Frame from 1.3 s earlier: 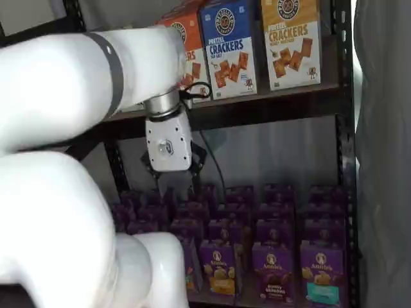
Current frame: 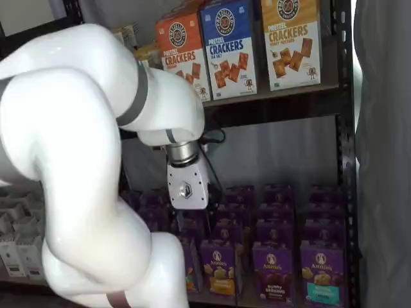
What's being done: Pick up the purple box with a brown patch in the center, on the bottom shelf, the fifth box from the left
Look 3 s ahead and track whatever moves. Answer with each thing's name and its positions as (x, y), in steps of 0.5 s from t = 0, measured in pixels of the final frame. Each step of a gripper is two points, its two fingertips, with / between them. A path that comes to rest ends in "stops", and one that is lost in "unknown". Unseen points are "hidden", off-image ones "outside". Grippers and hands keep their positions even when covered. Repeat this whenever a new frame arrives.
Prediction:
gripper: (183, 225)/(212, 225) (194, 243)/(222, 244) (206, 255)/(233, 256) (215, 258)/(241, 259) (221, 254)/(246, 254) (228, 249)/(252, 249) (238, 244)/(262, 244)

